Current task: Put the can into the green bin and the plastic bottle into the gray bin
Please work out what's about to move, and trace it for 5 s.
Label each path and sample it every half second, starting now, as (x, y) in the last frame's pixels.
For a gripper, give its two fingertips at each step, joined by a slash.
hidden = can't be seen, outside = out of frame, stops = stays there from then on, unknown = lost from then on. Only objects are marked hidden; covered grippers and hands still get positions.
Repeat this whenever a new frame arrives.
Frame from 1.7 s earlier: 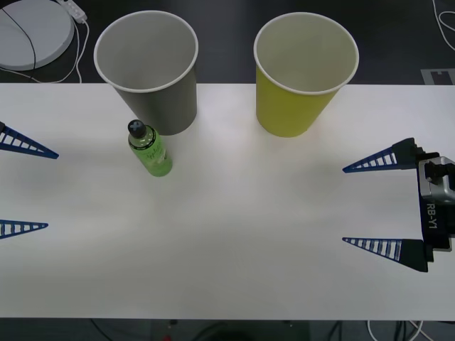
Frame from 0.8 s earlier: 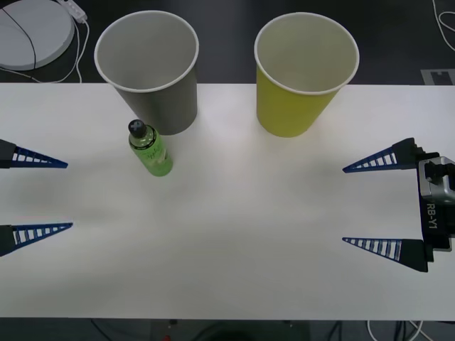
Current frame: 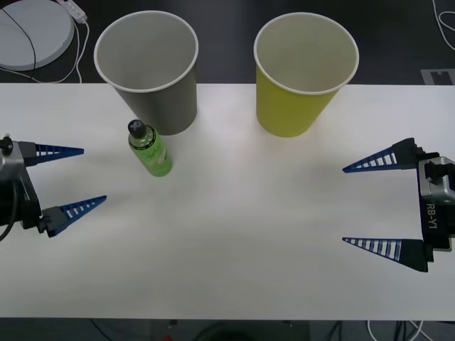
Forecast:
robot's left gripper: (106, 197)/(85, 154) (125, 184)/(98, 146) (137, 176)/(108, 141) (146, 170)/(116, 138) (155, 162)/(125, 131) (167, 158)/(137, 128) (174, 158)/(143, 129) (173, 157)/(143, 129) (162, 144)/(154, 137) (162, 143)/(154, 136) (158, 142)/(151, 135)

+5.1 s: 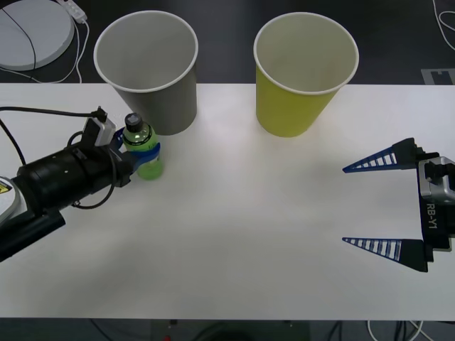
green plastic bottle with black cap: (143, 147) (132, 152) (101, 149) (72, 154) (43, 146) (18, 132) (5, 110) (8, 81) (16, 48) (33, 20) (49, 4)
robot's left gripper: (157, 143)/(150, 136) (145, 147)/(137, 139) (119, 145)/(111, 136) (91, 150)/(83, 141) (57, 146)/(50, 136) (44, 128)/(36, 118) (26, 107)/(19, 97) (31, 80)/(24, 70) (41, 51)/(34, 41) (59, 17)/(51, 7) (77, 0)/outside

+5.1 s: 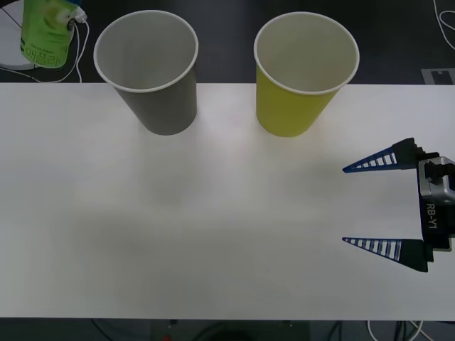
green plastic bottle with black cap: (53, 0) (85, 0) (111, 0) (123, 4) (162, 64) (146, 80) (142, 84) stops
robot's left gripper: outside outside outside outside (161, 1)/outside (162, 1)/outside (148, 12)/outside (139, 40)/(108, 3) (124, 67)/(95, 29) (112, 109)/(90, 70) (100, 151)/(88, 104)

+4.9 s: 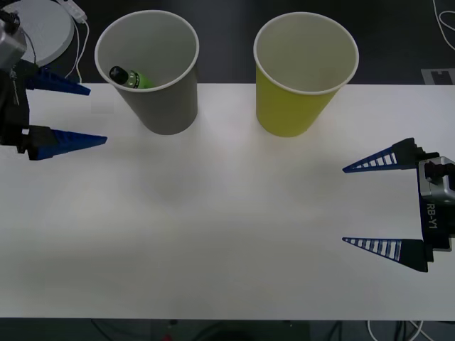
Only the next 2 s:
robot's left gripper: (104, 141)/(90, 96) (92, 173)/(85, 121) (69, 203)/(71, 144) (52, 220)/(58, 157) (53, 221)/(59, 158)

